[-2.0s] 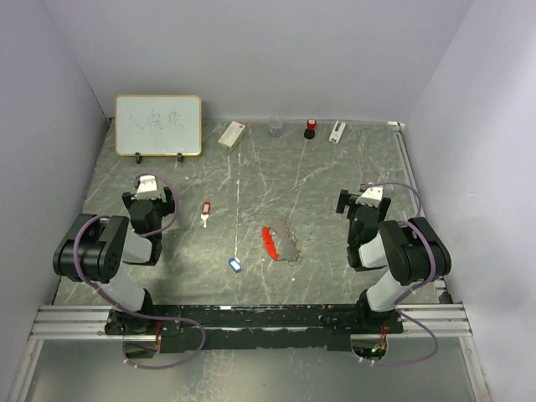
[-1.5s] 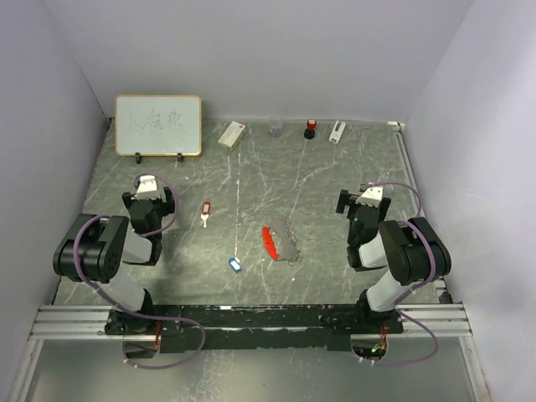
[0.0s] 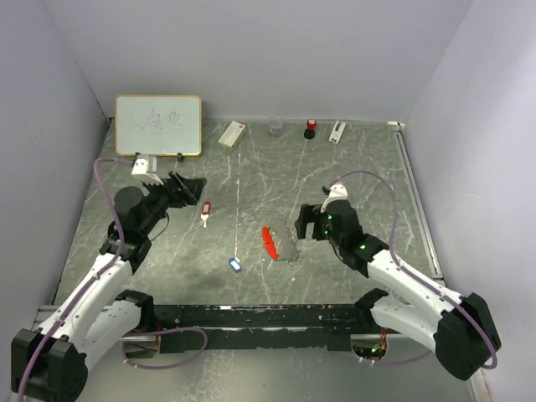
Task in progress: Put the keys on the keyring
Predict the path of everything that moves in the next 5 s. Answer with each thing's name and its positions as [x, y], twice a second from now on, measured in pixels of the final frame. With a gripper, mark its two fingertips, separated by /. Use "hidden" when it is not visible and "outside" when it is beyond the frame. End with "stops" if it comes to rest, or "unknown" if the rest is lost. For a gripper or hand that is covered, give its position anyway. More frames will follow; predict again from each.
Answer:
metal keyring plate with red handle: [281, 241] [281, 241] [281, 241] [281, 241] [279, 239] [269, 238] stops
robot's left gripper: [184, 180]/[204, 180] [205, 202]/[224, 203] [208, 205]/[226, 206] stops
robot's right gripper: [295, 223]/[322, 220] [282, 220]/[305, 216] [279, 213]/[294, 209] [278, 218]/[289, 215] [275, 214]/[284, 211] [280, 212]/[281, 212] [283, 205]/[284, 204] [275, 213]/[286, 208] [270, 242]/[279, 237] [277, 242]/[283, 238] [280, 240]/[282, 239]

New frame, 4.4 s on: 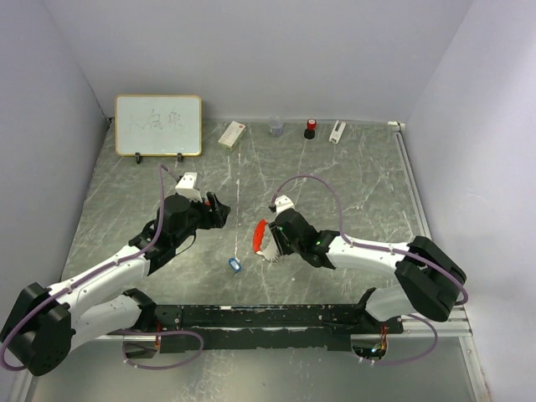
metal keyring plate with red handle: [269, 240] [270, 240] [273, 235] [276, 232] [272, 231] stops
robot's left gripper: [210, 206]/[229, 208] [210, 207]/[229, 208] [210, 206]/[229, 208] [217, 205]/[235, 208] [218, 204]/[235, 208] [218, 206]/[236, 209] [218, 206]/[236, 209] [219, 206]/[236, 210] [221, 208]/[238, 212] [222, 208]/[239, 213] [228, 214]/[245, 220]
robot's right gripper: [276, 242]/[283, 238] [280, 240]/[281, 239] [284, 233]/[286, 232] [280, 214]/[281, 214] [281, 220]/[282, 220] [274, 233]/[275, 233] [254, 234]/[267, 226] [277, 235]/[292, 231] [291, 240]/[303, 239] stops

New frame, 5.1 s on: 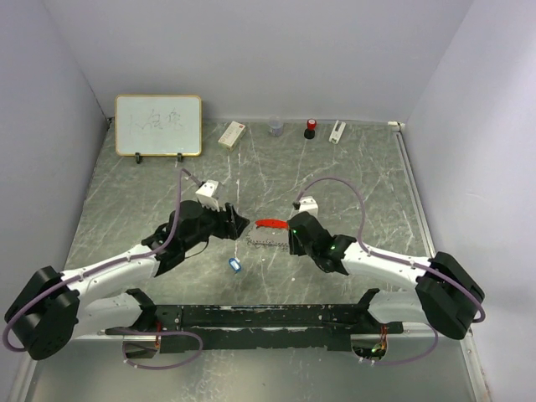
robot's left gripper: [232, 215]/[248, 221] [239, 217]/[256, 224] [239, 217]/[256, 224] [237, 214]/[255, 220] [241, 213]/[258, 220] [251, 216]/[268, 223] [250, 214]/[268, 221] [250, 214]/[268, 221] [246, 214]/[264, 222] stops

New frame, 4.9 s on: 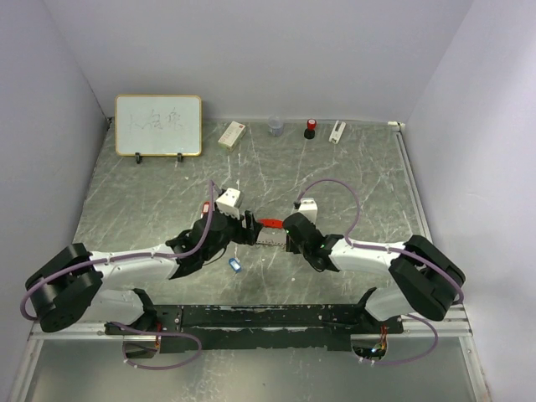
metal keyring plate with red handle: [271, 234] [271, 234] [271, 234] [271, 234] [271, 234] [273, 234] [275, 234] [275, 234] [272, 233] [267, 230] [262, 226]
robot's right gripper: [289, 239]/[298, 239] [289, 239]/[297, 238] [289, 238]/[297, 238] [289, 238]/[296, 238] [290, 238]/[297, 238] [292, 238]/[299, 238] [295, 239]/[300, 239] [297, 239]/[299, 239] [291, 236]/[292, 236] [283, 232]/[284, 232] [275, 224]/[276, 224]

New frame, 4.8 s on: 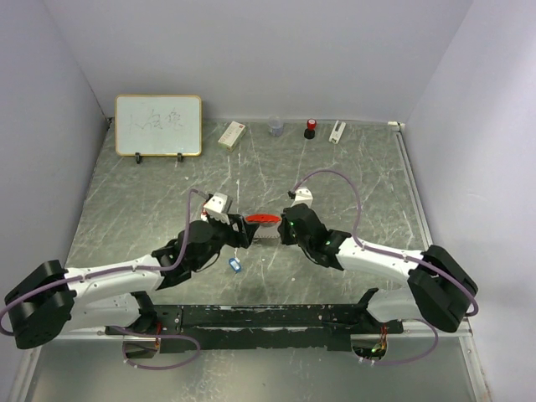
robot's left gripper: [240, 215]/[258, 223] [234, 211]/[252, 219] [229, 212]/[247, 220] [229, 214]/[247, 222] [228, 216]/[247, 223] [232, 222]/[251, 229] [246, 228]/[262, 235] [261, 231]/[274, 238] [263, 235]/[274, 241] [264, 237]/[273, 241] [263, 231]/[273, 236]
robot's right gripper: [278, 228]/[279, 228] [271, 221]/[272, 221] [268, 221]/[269, 221] [271, 230]/[272, 230] [272, 236]/[273, 236] [273, 228]/[281, 228] [288, 221]/[296, 221] [294, 221]/[301, 221] stops

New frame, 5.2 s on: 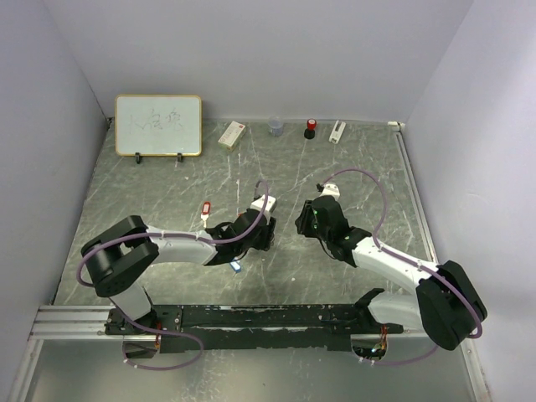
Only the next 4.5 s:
robot's left gripper: [263, 231]/[274, 236] [263, 235]/[273, 240] [265, 237]/[273, 241] [267, 238]/[272, 241] [269, 238]/[269, 238] [269, 233]/[269, 233] [264, 226]/[264, 226] [253, 218]/[253, 218] [248, 210]/[248, 210] [243, 208]/[243, 208]

